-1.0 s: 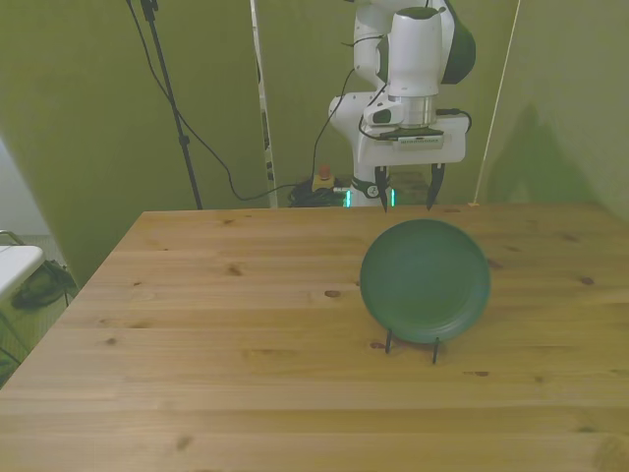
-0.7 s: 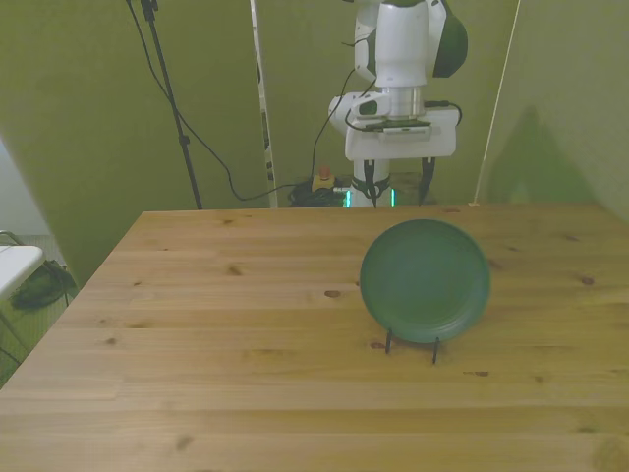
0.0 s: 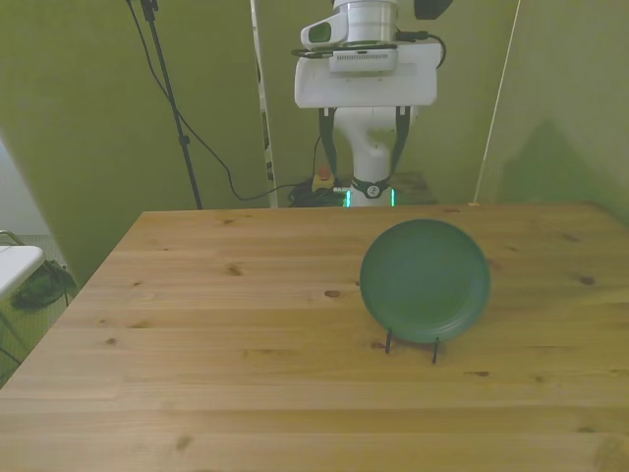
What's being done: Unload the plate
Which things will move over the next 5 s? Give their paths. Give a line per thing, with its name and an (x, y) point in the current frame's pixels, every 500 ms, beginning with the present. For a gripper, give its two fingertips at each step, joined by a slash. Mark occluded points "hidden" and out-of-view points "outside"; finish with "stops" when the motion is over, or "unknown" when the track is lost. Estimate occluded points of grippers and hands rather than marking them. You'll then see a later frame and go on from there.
green plate: (425, 281) (425, 281) (425, 281) (425, 281) (425, 281) (425, 281) (426, 281) (422, 279) (410, 276) (407, 257) (409, 227)
black wire plate stand: (417, 303) (417, 303) (417, 303) (417, 303) (417, 303) (417, 303) (419, 302) (416, 301) (405, 300) (399, 299) (398, 298)
gripper: (338, 171)/(391, 171) (354, 171)/(406, 162) (376, 193)/(420, 167) (406, 230)/(437, 186) (456, 248)/(481, 201) (463, 245)/(489, 199) (448, 246)/(478, 204) (443, 244)/(462, 220) (444, 234)/(447, 230) (434, 215)/(434, 215) (448, 170)/(448, 170)

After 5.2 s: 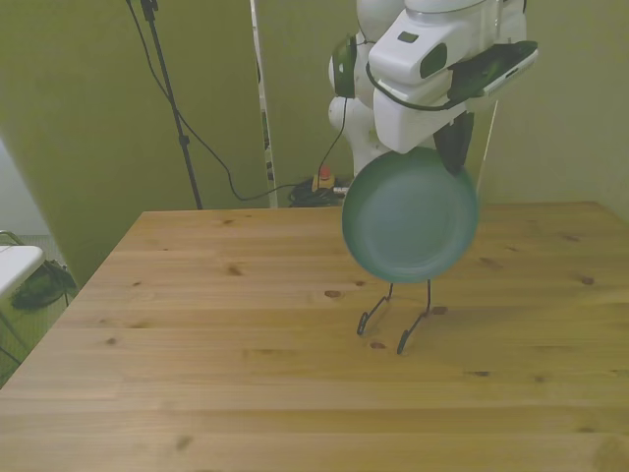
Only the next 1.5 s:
green plate: (410, 215) (421, 282) (439, 392) (416, 408)
gripper: (455, 168)/(455, 168) (485, 239)/(485, 239) (511, 358)/(511, 358) (487, 392)/(487, 392)

